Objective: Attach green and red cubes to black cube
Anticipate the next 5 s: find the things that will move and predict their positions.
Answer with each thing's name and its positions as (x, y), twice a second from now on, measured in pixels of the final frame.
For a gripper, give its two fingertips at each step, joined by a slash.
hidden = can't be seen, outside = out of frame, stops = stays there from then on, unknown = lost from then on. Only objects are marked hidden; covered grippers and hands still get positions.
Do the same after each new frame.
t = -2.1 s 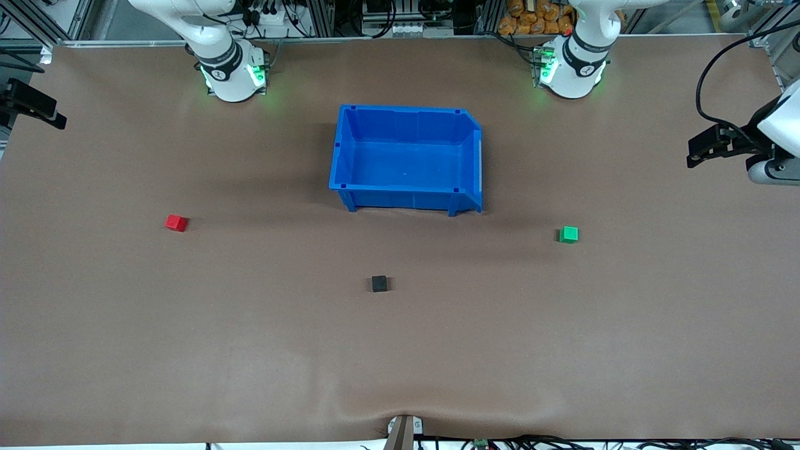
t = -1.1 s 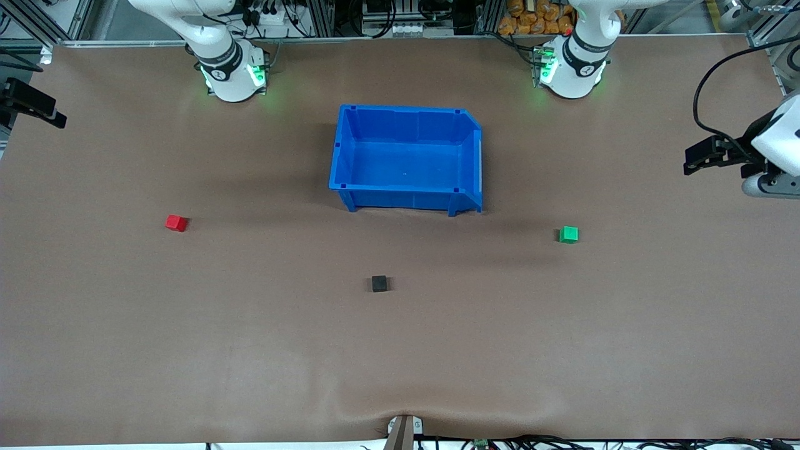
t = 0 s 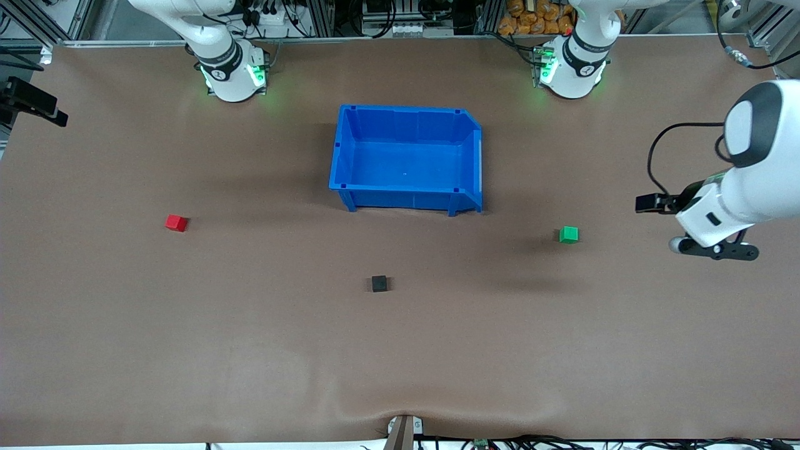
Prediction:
green cube: (569, 234) (569, 234) (569, 234) (569, 234) (569, 234) (569, 234) (569, 234) hidden hidden hidden (521, 280)
robot's left gripper: (641, 212)/(686, 216) (599, 224)/(639, 226) (575, 232)/(610, 234) (558, 237)/(590, 239) (553, 237)/(584, 239) (553, 240)/(585, 242) (560, 242)/(573, 243) (560, 244)/(573, 243) (557, 260)/(569, 255) (550, 277)/(559, 267) (532, 289)/(536, 275)
robot's right gripper: (21, 126)/(70, 128) (18, 126)/(66, 127) (17, 126)/(65, 127) (17, 126)/(65, 127) (16, 125)/(64, 127) (11, 124)/(59, 126) (26, 163)/(72, 166) (69, 196)/(106, 202) (118, 215)/(148, 223) (152, 224)/(178, 230) (169, 227)/(188, 232)

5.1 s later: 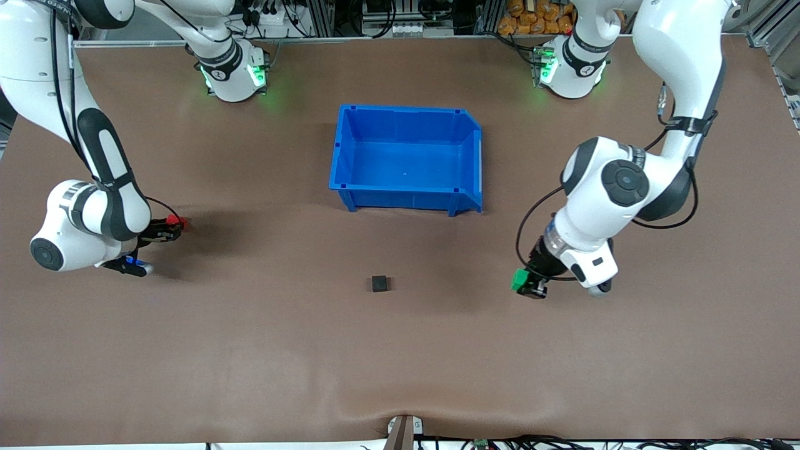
red cube: (176, 224) (204, 226) (258, 248) (311, 269) (359, 284) stops
green cube: (521, 280) (469, 291) (440, 298) (423, 295) (412, 289) (407, 285) (401, 284) (395, 282) (392, 284) stops
robot's left gripper: (524, 292)/(527, 277) (470, 298)/(469, 283) (442, 304)/(440, 289) (419, 298)/(416, 284) (416, 294)/(414, 280) (410, 289)/(409, 275) (404, 290)/(404, 277) (398, 286)/(399, 273) (396, 291)/(397, 279) (397, 300)/(398, 280) (396, 305)/(400, 276)
robot's right gripper: (172, 228)/(186, 231) (201, 226)/(211, 234) (260, 243)/(265, 256) (332, 275)/(333, 289) (362, 281)/(363, 295) (365, 284)/(365, 297) (356, 272)/(359, 303) (279, 249)/(293, 284) (190, 240)/(214, 273) (77, 198)/(118, 207) (35, 127)/(85, 132)

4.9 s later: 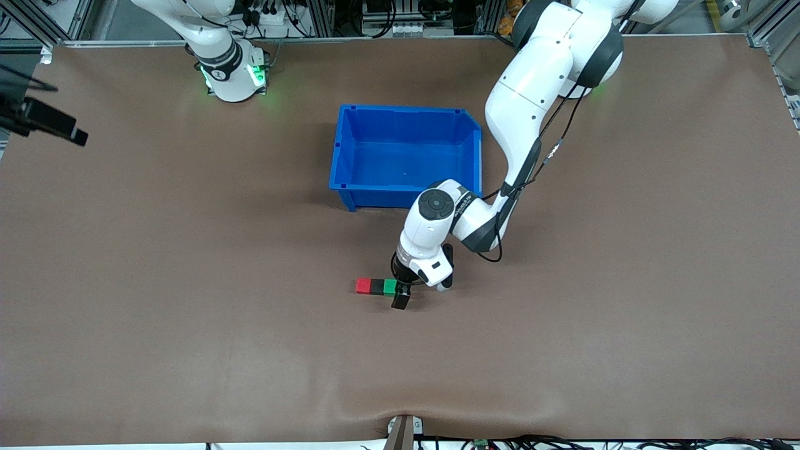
robot's left gripper: (396, 305)/(400, 275) (400, 308)/(405, 279) (438, 323)/(443, 291) (488, 334)/(498, 299) (551, 320)/(572, 288) (629, 306)/(657, 279) (643, 254)/(680, 236) (629, 205)/(675, 200) (637, 185)/(685, 189) (662, 169)/(716, 173) (669, 154)/(723, 160)
robot's right gripper: (38, 137)/(87, 143) (33, 108)/(83, 110) (22, 113)/(73, 115) (34, 116)/(82, 119) stops

